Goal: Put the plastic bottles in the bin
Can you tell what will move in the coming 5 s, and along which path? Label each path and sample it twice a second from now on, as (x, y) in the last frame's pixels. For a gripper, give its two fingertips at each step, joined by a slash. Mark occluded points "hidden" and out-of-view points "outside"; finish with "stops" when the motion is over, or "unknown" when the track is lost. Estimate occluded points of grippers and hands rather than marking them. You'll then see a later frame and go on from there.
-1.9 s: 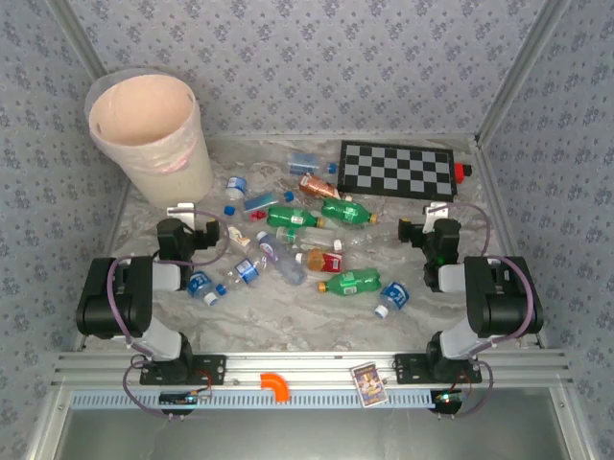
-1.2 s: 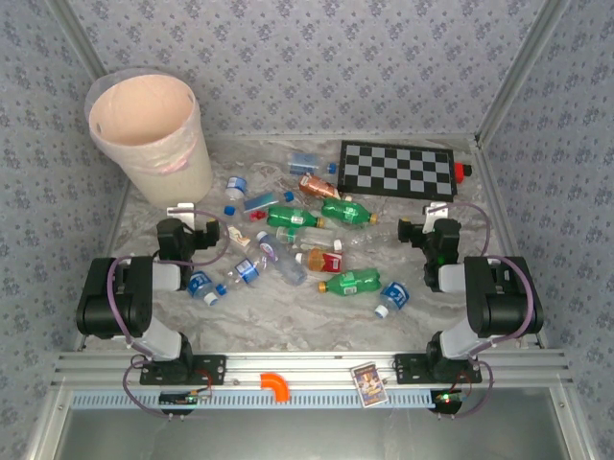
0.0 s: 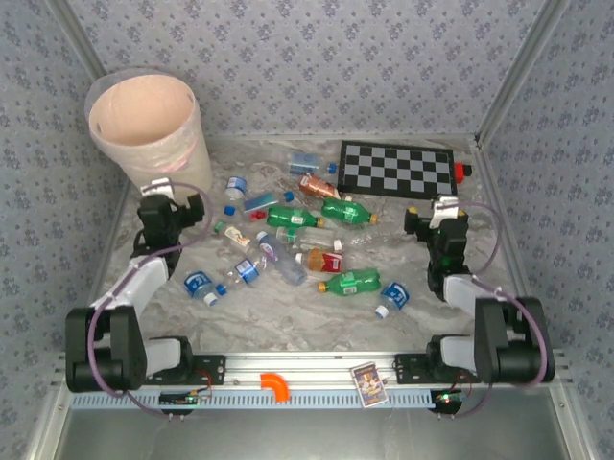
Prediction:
blue-label bottle with white cap: (196, 283) (196, 283) (196, 283) (196, 283) (196, 283) (192, 276) (174, 225) (152, 131) (132, 95) (134, 98) hidden
robot's left gripper: (156, 206)/(190, 197) (150, 246)/(175, 219) (163, 294)/(187, 265) (177, 297)/(200, 271) (186, 292)/(202, 274) (184, 286)/(197, 270) (161, 230)/(176, 213) (138, 136)/(154, 119) (115, 100)/(130, 82) (117, 107)/(132, 87) (113, 114)/(136, 84)
robot's right gripper: (416, 209)/(451, 211) (428, 191)/(458, 205) (372, 195)/(403, 196) (338, 210)/(372, 202) (322, 218)/(356, 205) (317, 219)/(351, 205) (304, 222)/(339, 204) (292, 228)/(326, 204) (283, 234)/(318, 207) stops

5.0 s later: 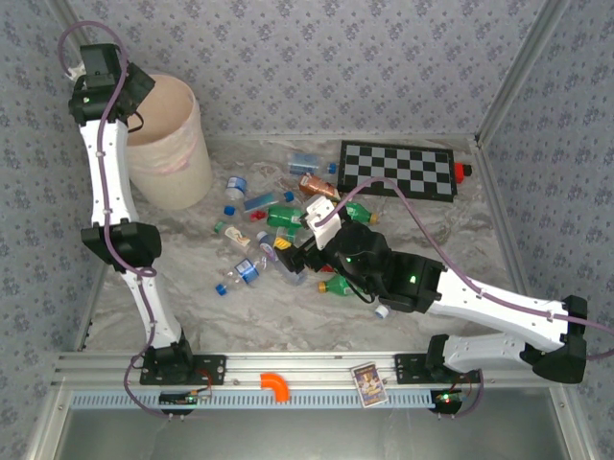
blue-label bottle with blue cap: (244, 273) (244, 273) (244, 273) (244, 274) (248, 274) (255, 274) (256, 275) (257, 271) (249, 247) (233, 209) (207, 176)
robot's left gripper: (113, 114)/(136, 84) (137, 111)/(164, 81) (183, 185)/(215, 165) (199, 254)/(230, 240) (219, 275)/(249, 266) (238, 282)/(267, 280) (239, 276)/(268, 279) (246, 278)/(266, 282) (244, 273)/(261, 275) (235, 230)/(252, 230) (190, 168)/(207, 163)
robot's right gripper: (280, 237)/(315, 209) (280, 237)/(315, 209) (285, 241)/(320, 216) (292, 233)/(328, 212) (289, 235)/(324, 213) (288, 236)/(323, 214) (288, 236)/(323, 214) (289, 236)/(323, 214) (289, 235)/(324, 214) (296, 237)/(331, 216) (310, 239)/(345, 219)

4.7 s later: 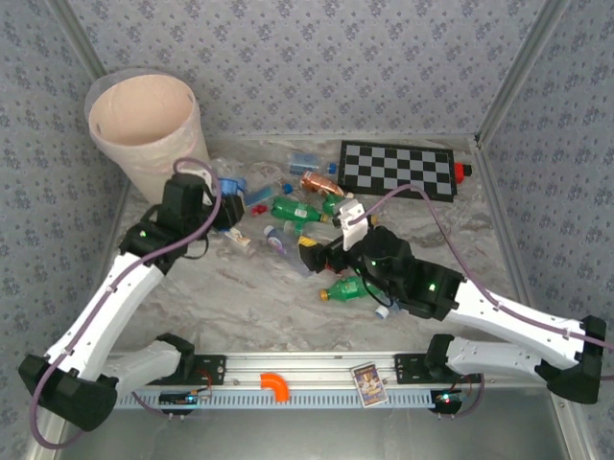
blue-label bottle with blue cap: (226, 194) (195, 164) (163, 134) (131, 103) (122, 95) hidden hidden hidden hidden hidden hidden
robot's left gripper: (218, 206)/(236, 203) (168, 146)/(185, 138) (147, 128)/(161, 115) (132, 120)/(145, 106) (116, 109)/(128, 94) (121, 122)/(144, 94) (130, 118)/(156, 89) (168, 153)/(196, 127) (197, 221)/(222, 200) (219, 242)/(244, 226) (225, 245)/(251, 231)
robot's right gripper: (303, 237)/(338, 216) (313, 238)/(348, 218) (311, 237)/(346, 216) (306, 235)/(342, 215) (300, 234)/(336, 214) (301, 234)/(337, 213) (300, 235)/(335, 214) (301, 234)/(337, 214) (304, 232)/(341, 214) (315, 235)/(351, 219) (324, 231)/(361, 217)

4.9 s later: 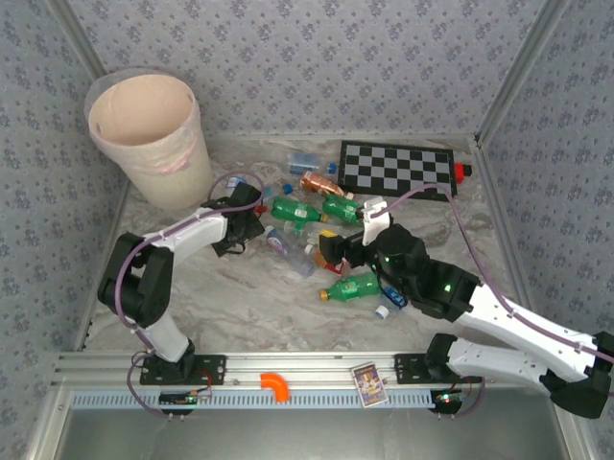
small clear bottle with green cap: (236, 238) (235, 239) (235, 240) (234, 241) (235, 240) (231, 225) (215, 193) (191, 162) (168, 131) (153, 113) hidden
robot's left gripper: (224, 245)/(250, 230) (220, 253)/(246, 239) (210, 254)/(234, 241) (213, 255)/(235, 244) (216, 255)/(233, 248) (217, 243)/(236, 235) (190, 185)/(211, 174) (131, 127)/(149, 111) (130, 114)/(144, 95) (131, 121)/(153, 89) (162, 140)/(187, 111)
robot's right gripper: (325, 230)/(361, 217) (322, 232)/(359, 218) (317, 232)/(353, 218) (317, 232)/(353, 218) (317, 232)/(353, 218) (317, 231)/(353, 217) (307, 236)/(342, 220) (302, 237)/(337, 218) (299, 242)/(334, 221) (298, 241)/(334, 221) (304, 242)/(341, 224)

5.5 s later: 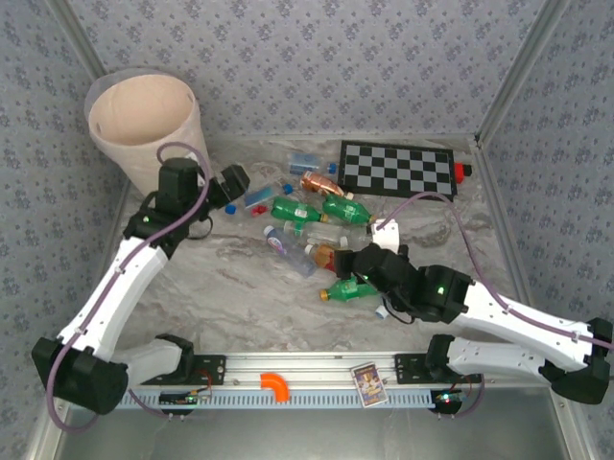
blue-label bottle with white cap: (397, 292) (397, 292) (397, 290) (400, 286) (394, 273) (356, 238) (317, 231) (300, 232) (272, 200) (233, 164) hidden
robot's left gripper: (212, 193)/(241, 176) (234, 224)/(264, 214) (233, 228)/(263, 219) (231, 229)/(262, 219) (234, 232)/(264, 223) (264, 224)/(286, 214) (292, 222)/(308, 218) (299, 223)/(311, 219) (275, 195)/(289, 189) (187, 136)/(200, 120) (129, 112)/(136, 89)
robot's right gripper: (343, 251)/(382, 248) (390, 288)/(414, 297) (382, 299)/(404, 310) (385, 305)/(398, 312) (387, 296)/(397, 300) (350, 261)/(360, 259) (317, 257)/(326, 252) (306, 262)/(320, 253) (315, 265)/(348, 247) (342, 260)/(375, 243) (347, 261)/(379, 244)

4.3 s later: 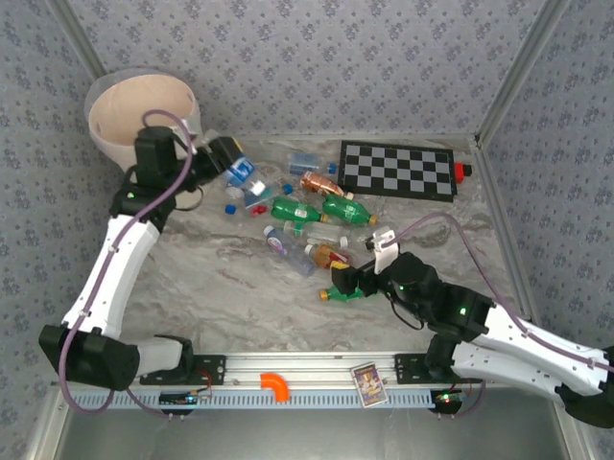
green bottle with yellow cap: (352, 287) (352, 287) (352, 287) (352, 287) (352, 287) (352, 287) (352, 287) (352, 287) (353, 287) (355, 280) (357, 267)
robot's left gripper: (224, 159)/(238, 147) (144, 116)/(154, 96) (116, 104)/(129, 67) (130, 112)/(151, 77) (198, 155)/(227, 137) (265, 227)/(290, 235) (300, 272)/(317, 287) (315, 282)/(329, 300) (322, 291)/(333, 307) (326, 298)/(330, 304) (331, 292)/(336, 299)
robot's right gripper: (334, 262)/(367, 245) (345, 261)/(377, 244) (348, 262)/(379, 245) (346, 263)/(377, 245) (353, 268)/(385, 257) (367, 277)/(399, 274) (376, 278)/(409, 276) stops

